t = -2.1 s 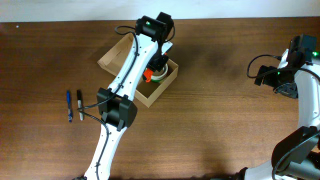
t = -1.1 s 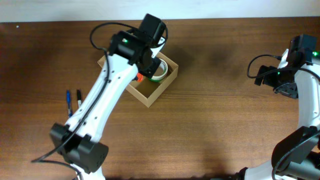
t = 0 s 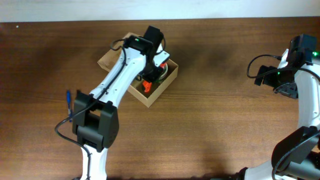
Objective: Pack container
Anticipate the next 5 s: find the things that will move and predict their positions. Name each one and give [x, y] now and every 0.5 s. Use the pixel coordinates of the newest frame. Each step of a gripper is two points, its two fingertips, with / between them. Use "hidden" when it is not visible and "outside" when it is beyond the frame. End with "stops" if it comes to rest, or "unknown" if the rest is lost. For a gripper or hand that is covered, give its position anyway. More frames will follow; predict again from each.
orange utility knife: [154, 78] [160, 80] [160, 81] hidden hidden hidden hidden hidden hidden hidden hidden
cream masking tape roll: [158, 71] hidden hidden hidden [161, 76] stops
robot's left gripper: [151, 77]/[153, 79] [156, 82]/[158, 83] [156, 82]/[158, 84] [153, 81]/[158, 84] [154, 76]/[159, 79] [130, 64]/[135, 67] [77, 87]/[85, 87] [81, 105]/[90, 104] [60, 106]/[73, 103] [66, 111]/[78, 108] [71, 109]/[72, 109]

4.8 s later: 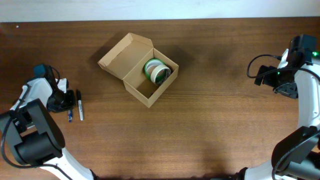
blue pen: [69, 106] [71, 107] [73, 55] [128, 51] [150, 67] [154, 73] [156, 76] stops
robot's left gripper: [70, 110]/[73, 109] [72, 110]/[73, 110] [63, 59]/[63, 59] [134, 51]/[135, 52] [151, 69]/[151, 69] [154, 78]/[154, 78] [156, 79]/[156, 80] [155, 76]/[155, 77] [153, 77]/[153, 77] [153, 77]/[153, 78] [154, 74]/[154, 75]

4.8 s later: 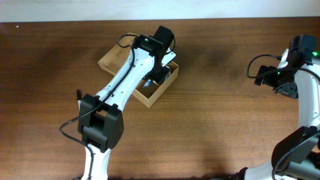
blue pen: [155, 75] [157, 77] [157, 80] [156, 84] stops
black-capped marker: [80, 105] [80, 105] [80, 105] [80, 105] [80, 105] [80, 105] [80, 105] [80, 105] [80, 105] [84, 110] [88, 78]
robot's left gripper: [154, 75]/[154, 76] [155, 74]/[155, 74] [154, 82]/[155, 82] [155, 84]/[156, 85] [150, 83]/[152, 85] [62, 61]/[84, 64] [77, 101]/[86, 99] [77, 105]/[85, 103] [77, 110]/[85, 108] [83, 109]/[83, 109] [80, 76]/[80, 76]

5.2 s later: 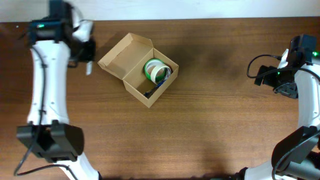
black-capped marker: [90, 55] [149, 64] [154, 71] [158, 77] [158, 84] [158, 87] stops
robot's left gripper: [93, 57]/[94, 57] [148, 65]/[148, 65] [154, 71]/[154, 72] [159, 76]/[159, 76] [156, 82]/[159, 84] [151, 80]/[162, 87] [156, 74]/[161, 78] [148, 47]/[148, 47] [39, 59]/[41, 59] [94, 85]/[94, 85] [113, 78]/[114, 77]
robot's right gripper: [257, 83]/[282, 93] [257, 83]/[282, 93] [257, 83]/[282, 93] [257, 83]/[282, 93] [257, 83]/[282, 93] [257, 81]/[282, 91] [255, 79]/[278, 89] [263, 79]/[270, 82] [237, 64]/[240, 64] [220, 68]/[220, 68] [217, 68]/[217, 68]

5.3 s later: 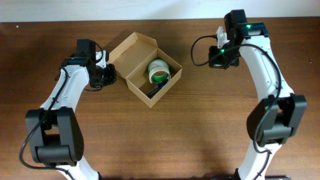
blue pen: [158, 87] [158, 87] [158, 87] [158, 87] [158, 87] [147, 91] [138, 91] stops
black-capped marker: [157, 89] [157, 88] [157, 87] [157, 87] [157, 87] [145, 91] [136, 92] stops
green tape roll: [158, 69] [158, 69] [157, 68] [157, 68] [157, 68] [154, 73] [151, 76] stops
cream masking tape roll: [159, 75] [159, 75] [158, 74] [158, 73] [158, 73] [153, 79] [147, 81] stops
robot's left gripper: [114, 80]/[115, 79] [112, 77]/[113, 76] [113, 78]/[114, 78] [113, 78]/[114, 78] [113, 78]/[114, 78] [113, 75]/[114, 75] [112, 73]/[113, 73] [92, 62]/[92, 62] [99, 60]/[99, 60] [111, 56]/[111, 56] [118, 56]/[118, 56]
robot's right gripper: [211, 66]/[211, 66] [190, 71]/[190, 71] [175, 76]/[175, 76] [188, 67]/[188, 67] [181, 58]/[181, 58] [175, 79]/[175, 79] [166, 75]/[166, 75] [185, 52]/[185, 52] [174, 50]/[174, 50] [162, 56]/[162, 56] [160, 56]/[160, 56]

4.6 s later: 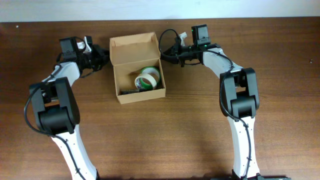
blue pen: [137, 91] [137, 91] [136, 94] [135, 96] [135, 98] [135, 98] [135, 99] [134, 100] stops
black-capped marker: [135, 91] [135, 91] [134, 94] [134, 97] [134, 98] [134, 98] [133, 99] [132, 101] stops
cardboard box with hinged lid: [138, 68] [138, 68] [134, 69] [131, 69] [130, 69] [130, 69] [129, 70] [127, 74] [127, 78] stops
green tape roll: [150, 77] [150, 77] [148, 78] [147, 79] [146, 80] [146, 80] [145, 81] stops
cream masking tape roll: [146, 82] [146, 82] [145, 84] [144, 86] [143, 87] [143, 87] [143, 87] [141, 88] stops
robot's left gripper: [114, 53]/[114, 53] [118, 55]/[118, 55] [119, 37]/[119, 37] [120, 26]/[120, 26] [123, 26]/[123, 26] [125, 26]/[125, 26] [128, 25]/[128, 25] [121, 22]/[121, 22] [104, 30]/[104, 30] [98, 56]/[98, 56] [80, 59]/[80, 59]
robot's right gripper: [160, 56]/[160, 56] [160, 56]/[160, 56] [156, 52]/[156, 52] [156, 43]/[156, 43] [152, 43]/[152, 43] [153, 42]/[153, 42] [148, 47]/[148, 47] [146, 45]/[146, 45] [148, 44]/[148, 44] [172, 53]/[172, 53] [175, 60]/[175, 60]

